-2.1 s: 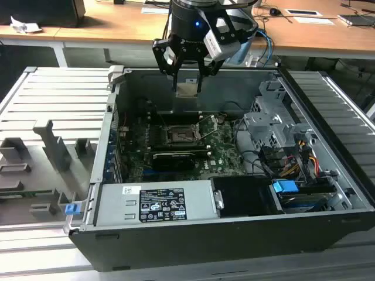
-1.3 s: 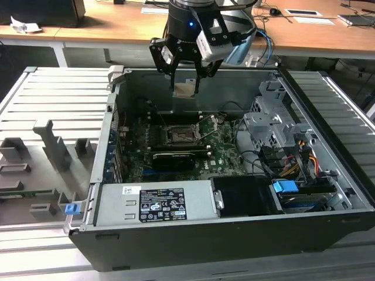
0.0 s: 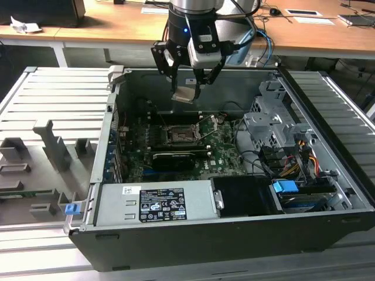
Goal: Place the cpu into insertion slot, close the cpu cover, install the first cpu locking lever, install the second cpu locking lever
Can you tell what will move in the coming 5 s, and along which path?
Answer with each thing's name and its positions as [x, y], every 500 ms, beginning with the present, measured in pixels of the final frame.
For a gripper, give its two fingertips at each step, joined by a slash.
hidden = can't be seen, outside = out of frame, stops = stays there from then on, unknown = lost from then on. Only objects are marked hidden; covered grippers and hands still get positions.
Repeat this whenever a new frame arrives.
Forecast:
silver square CPU chip: [184, 95] [184, 95] [184, 96] [184, 96] [185, 96] [185, 97] [185, 98] [185, 100] [185, 101] stops
gripper: [195, 98]/[176, 94] [196, 99]/[177, 94] [196, 100]/[177, 94] [196, 101]/[178, 94] [196, 101]/[179, 94] [196, 102]/[179, 94] [196, 103]/[180, 95] [196, 106]/[180, 97] [196, 108]/[181, 99] stops

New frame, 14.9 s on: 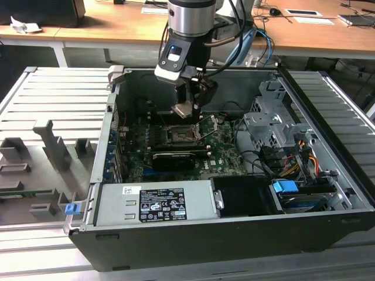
silver square CPU chip: [185, 109] [185, 110] [185, 111] [185, 111] [184, 112] [184, 112] [184, 113] [184, 114] [183, 117] [183, 120] [182, 123]
gripper: [194, 116]/[182, 106] [194, 117]/[182, 106] [194, 118]/[182, 107] [194, 118]/[182, 107] [194, 118]/[182, 108] [194, 119]/[182, 108] [194, 119]/[182, 108] [193, 120]/[182, 109] [192, 125]/[183, 113] [191, 128]/[184, 116] [189, 133]/[184, 120]

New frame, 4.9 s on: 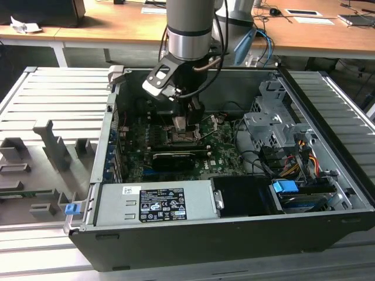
silver square CPU chip: [182, 122] [182, 124] [182, 126] [182, 128] [182, 129] [182, 130] [182, 131] stops
gripper: [190, 132]/[184, 119] [188, 133]/[183, 121] [187, 133]/[183, 121] [186, 136]/[183, 124] [185, 136]/[183, 124] [184, 138]/[182, 126] [184, 139]/[182, 127] stops

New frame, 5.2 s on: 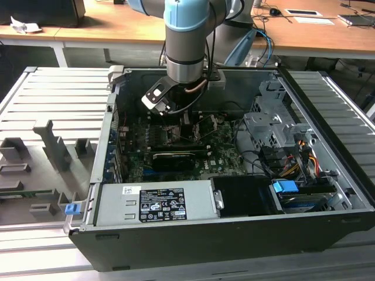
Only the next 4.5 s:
gripper: [184, 142]/[182, 130] [184, 142]/[182, 130] [184, 142]/[182, 130] [184, 142]/[182, 129] [184, 141]/[183, 128] [184, 135]/[183, 132] [184, 132]/[184, 132] [184, 132]/[184, 132] [187, 132]/[187, 132] [187, 129]/[187, 129]

